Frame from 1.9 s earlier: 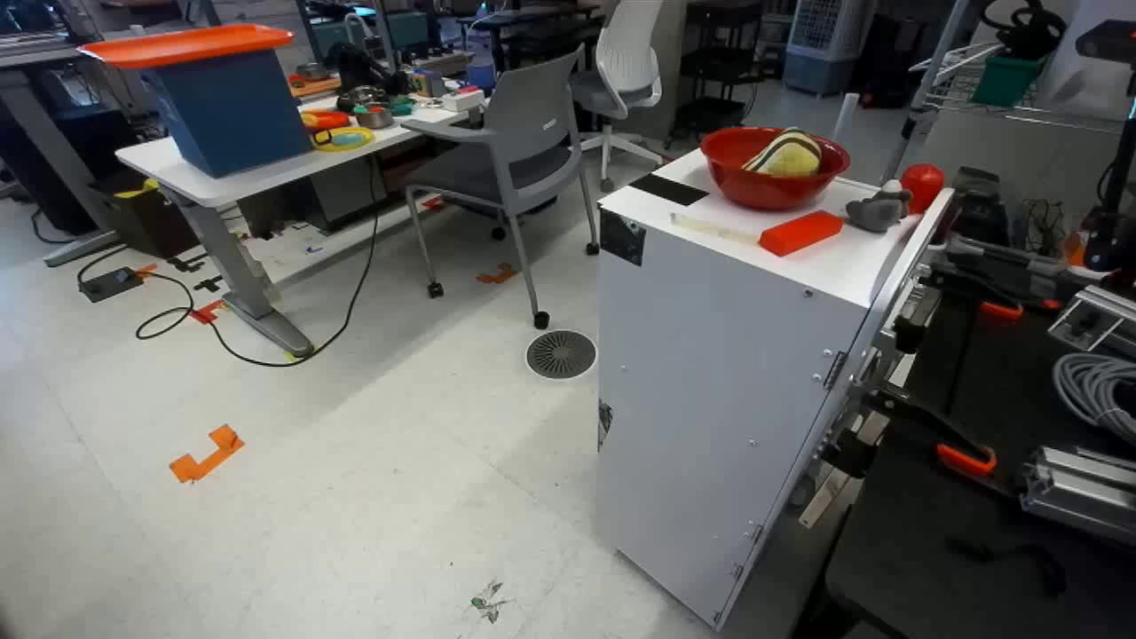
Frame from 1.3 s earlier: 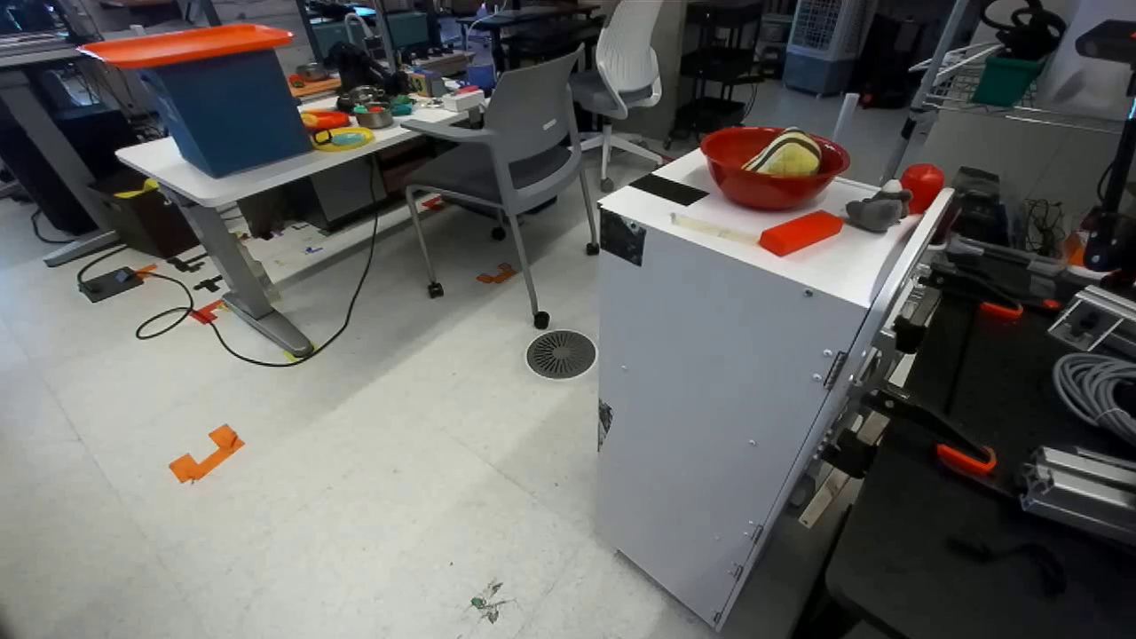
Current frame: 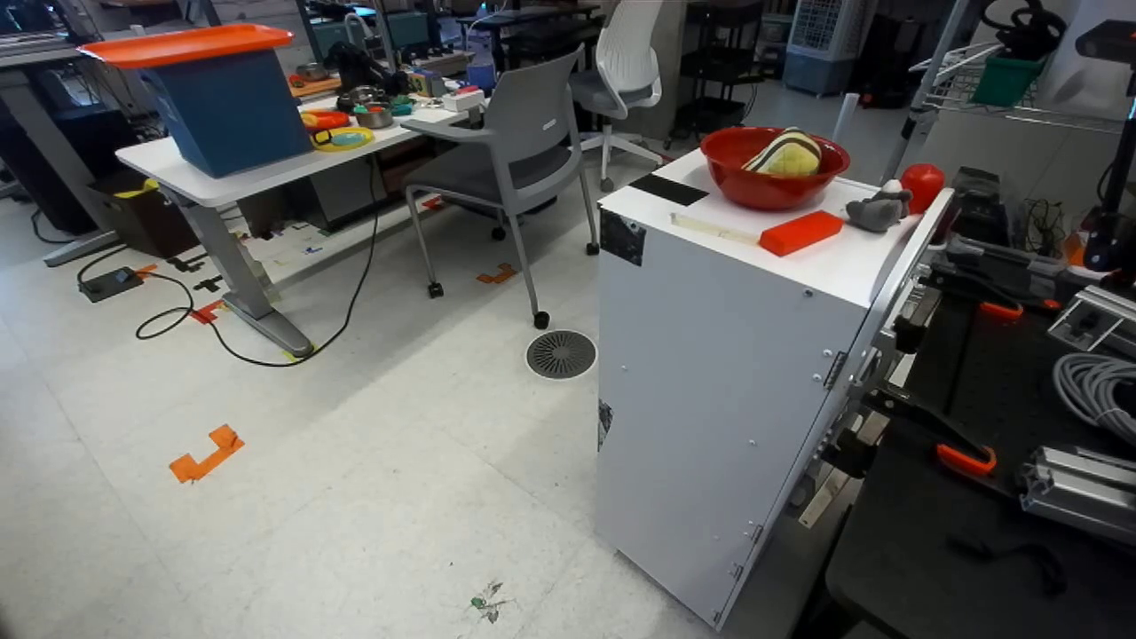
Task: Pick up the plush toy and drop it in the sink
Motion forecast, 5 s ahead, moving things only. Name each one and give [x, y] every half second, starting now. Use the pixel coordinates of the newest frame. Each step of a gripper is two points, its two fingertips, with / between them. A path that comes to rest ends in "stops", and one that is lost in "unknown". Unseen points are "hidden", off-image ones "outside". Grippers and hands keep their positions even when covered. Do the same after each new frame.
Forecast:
gripper: outside outside outside [867, 11]/[847, 14] [849, 58]/[834, 78] [833, 91]/[820, 117] [824, 94]/[811, 120] [799, 88]/[783, 113] [777, 110]/[767, 136] [771, 119]/[766, 145] [766, 138]/[764, 153]

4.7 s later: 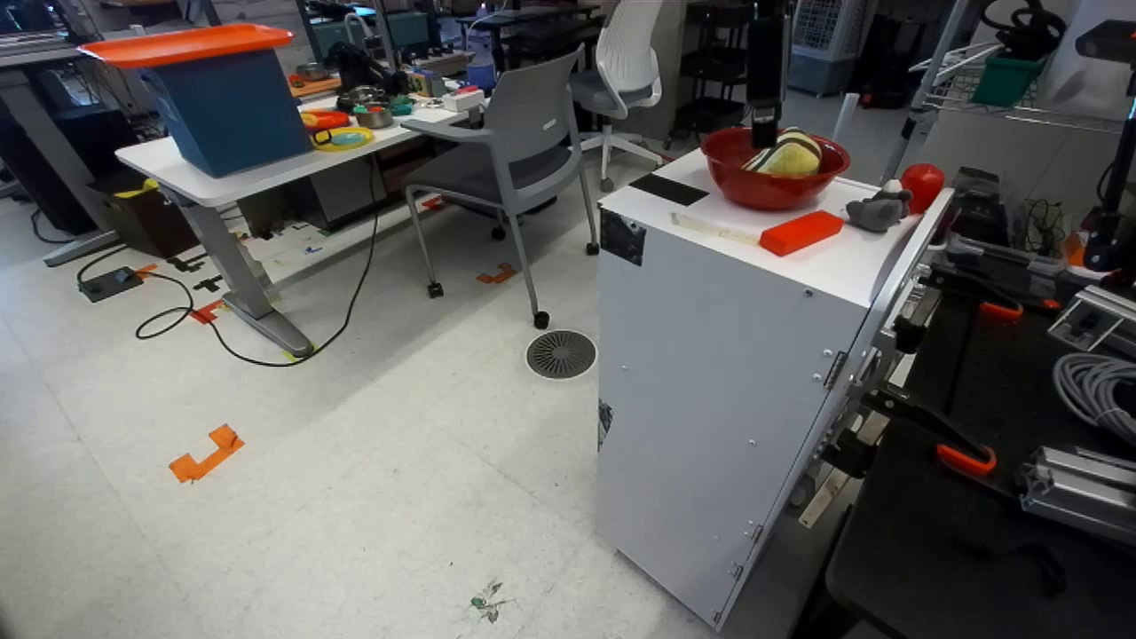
gripper: [769, 122]/[764, 146] [766, 143]/[765, 154] [767, 146]/[767, 146] [780, 130]/[781, 140] [817, 127]/[827, 150] [850, 111]/[857, 133] [851, 89]/[853, 114] [823, 95]/[823, 121] [812, 113]/[815, 142] [811, 118]/[815, 146] [811, 150]/[813, 166]

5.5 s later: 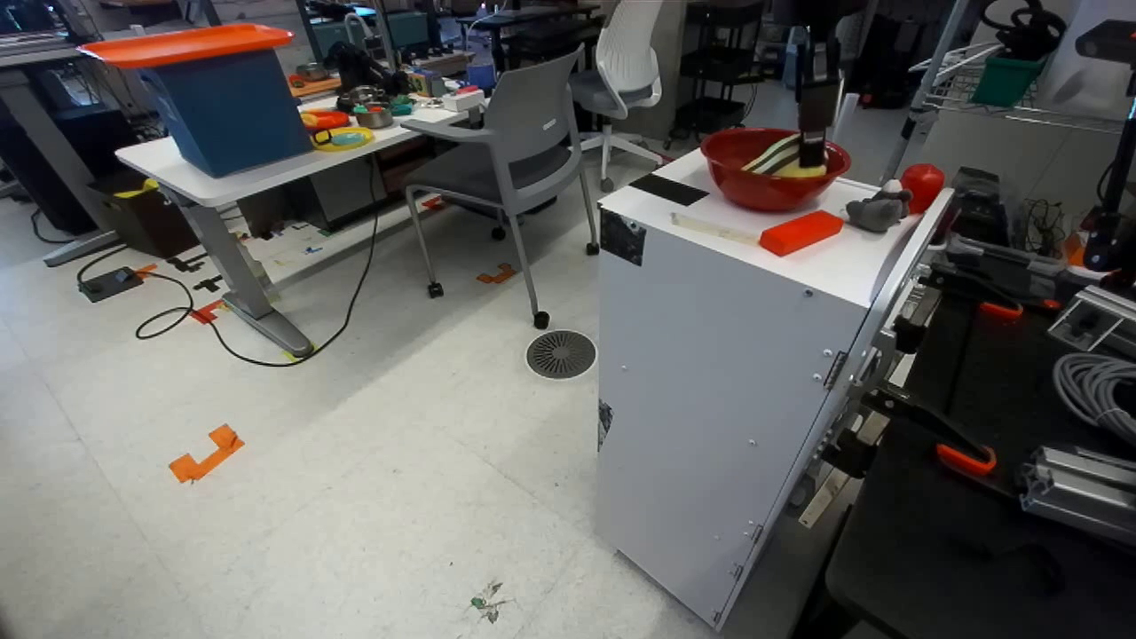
yellow striped plush toy: [785, 158] [789, 128] [820, 77] [874, 35] [932, 28] [972, 24] [977, 28] [965, 34] [963, 35] [947, 43] [920, 37]
gripper: [810, 160]/[810, 164] [812, 137]/[812, 140] [853, 49]/[852, 52] [913, 19]/[911, 22] [972, 15]/[968, 16] [1016, 12]/[1012, 12] [1011, 24]/[1006, 25] [998, 23]/[994, 24] [996, 23]/[992, 25] [979, 38]/[975, 39] [950, 33]/[946, 34]

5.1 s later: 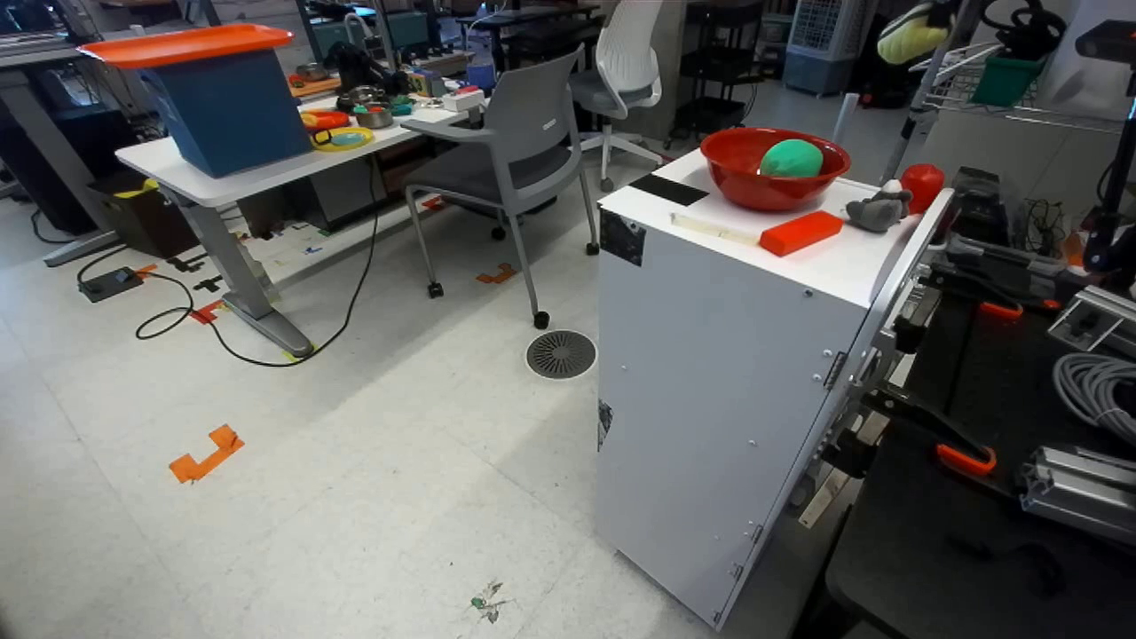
gripper: [942, 28]/[938, 29] [928, 26]/[916, 29] [938, 18]/[905, 26] [941, 20]/[902, 30] outside outside outside/[840, 7] [818, 46]/[813, 60] [804, 84]/[806, 99] [816, 96]/[820, 110] [825, 96]/[829, 109]

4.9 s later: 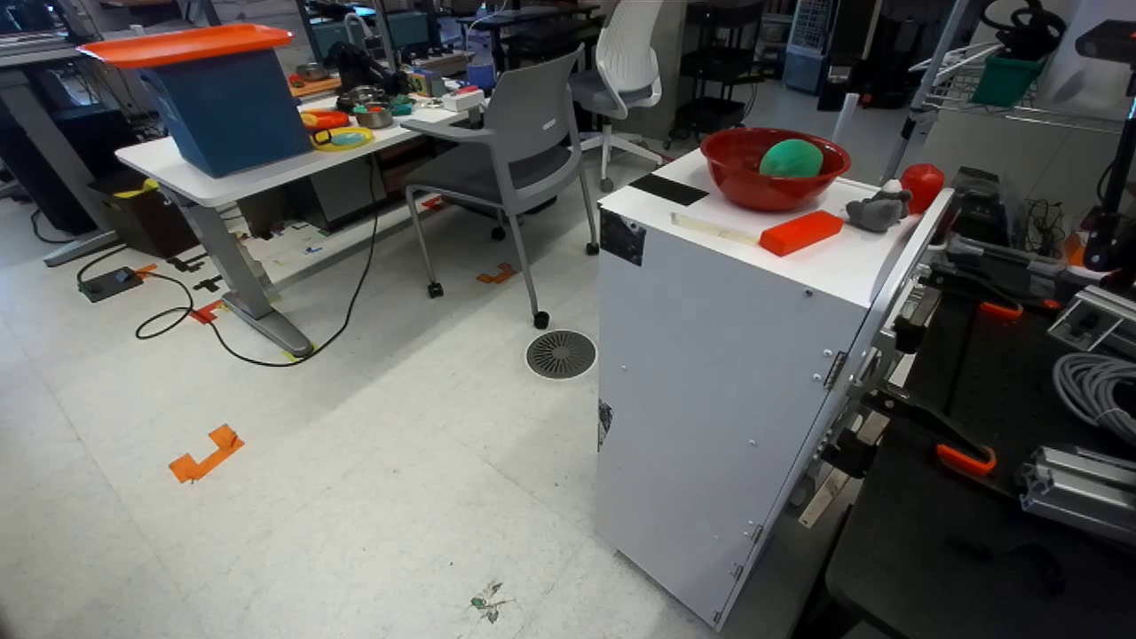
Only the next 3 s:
gripper: [825, 98]/[829, 111] [826, 98]/[830, 111] [828, 102]/[829, 118] [824, 92]/[822, 111] [820, 53]/[814, 71] stops

